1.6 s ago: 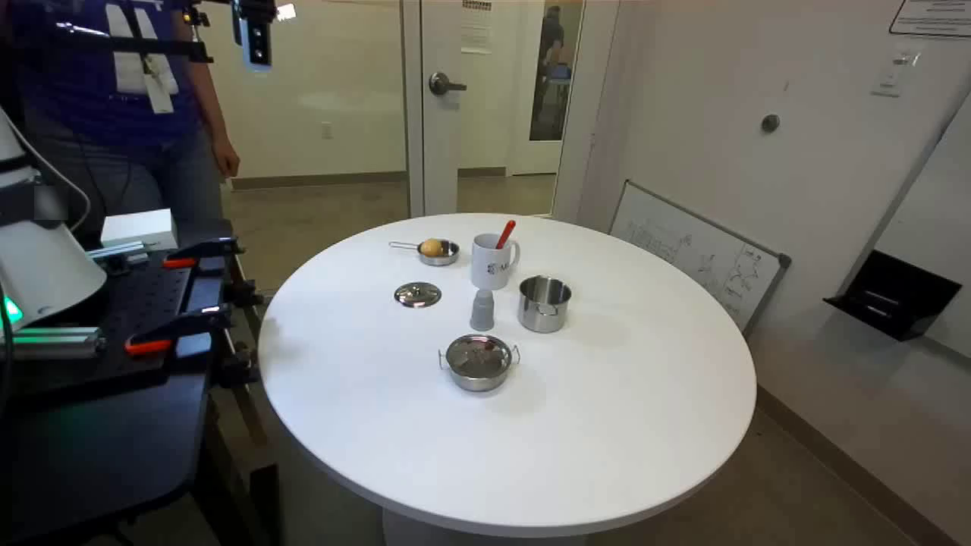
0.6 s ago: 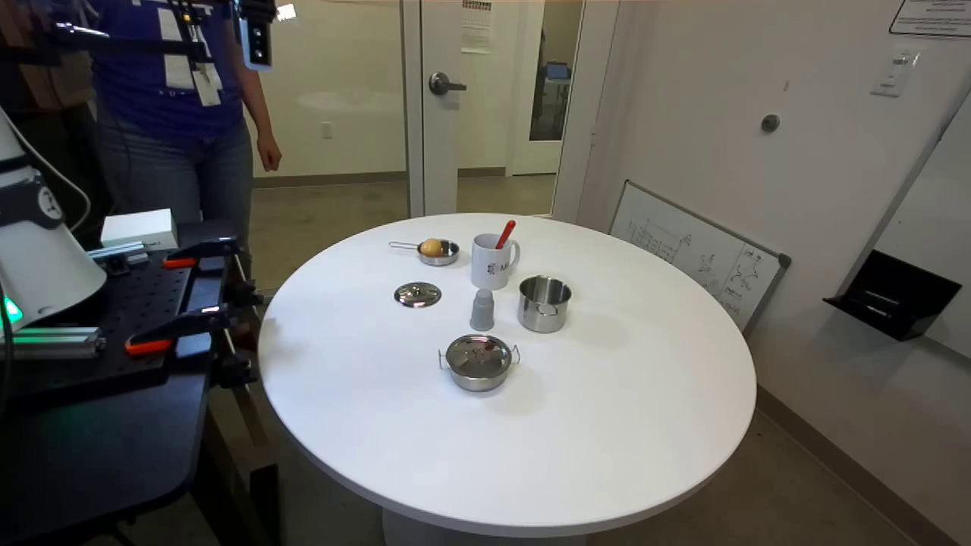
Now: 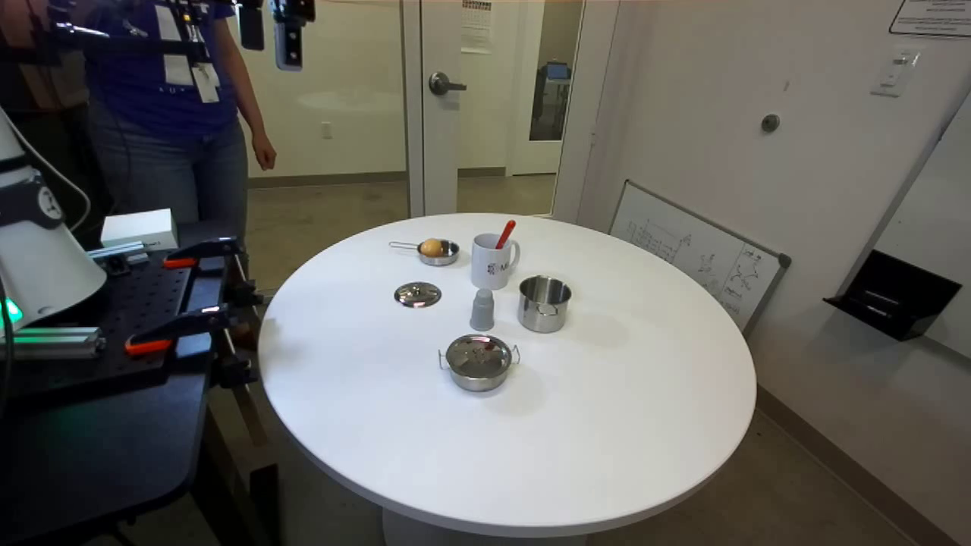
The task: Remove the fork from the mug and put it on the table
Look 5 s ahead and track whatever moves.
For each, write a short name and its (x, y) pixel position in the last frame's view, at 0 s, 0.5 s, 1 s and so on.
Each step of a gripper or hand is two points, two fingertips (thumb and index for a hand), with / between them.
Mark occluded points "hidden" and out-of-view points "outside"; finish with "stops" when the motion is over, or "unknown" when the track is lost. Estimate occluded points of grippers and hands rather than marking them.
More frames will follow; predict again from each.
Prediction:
human hand on the left: outside outside outside outside (158, 2)/(164, 11) (178, 7)/(187, 19) (163, 3)/(170, 12) (140, 0)/(146, 5) (143, 0)/(149, 6) (150, 0)/(157, 8) (151, 0)/(159, 9)
gripper: (290, 72)/(257, 54) (360, 119)/(302, 104) (407, 160)/(344, 151) (416, 157)/(353, 150) (457, 169)/(403, 172) (489, 191)/(446, 199) (514, 202)/(476, 212) (516, 207)/(479, 217) (514, 215)/(477, 224) (518, 220)/(482, 229) (517, 231)/(494, 238)

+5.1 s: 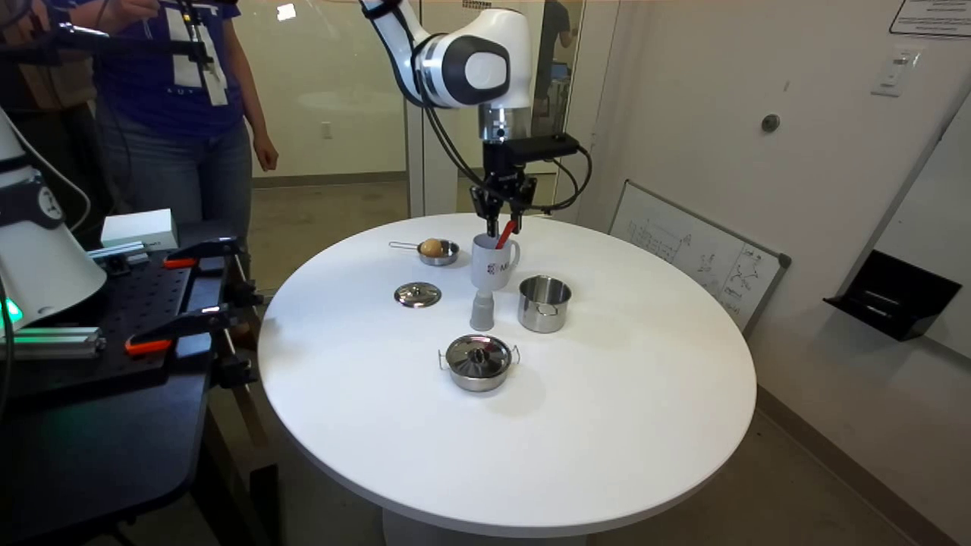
red-handled fork: (496, 250) (505, 231) (515, 211) (523, 192) (506, 207) (472, 236) (447, 247) (439, 259) (439, 276) (440, 293) (437, 315)
gripper: (516, 233)/(495, 239) (513, 235)/(505, 237) (526, 217)/(518, 220) (539, 175)/(531, 178) (524, 192)/(513, 195) (480, 236)/(468, 238) (453, 241)/(441, 240) (437, 257)/(427, 256) (431, 285)/(422, 283) (430, 290)/(421, 288) (435, 301)/(412, 295)

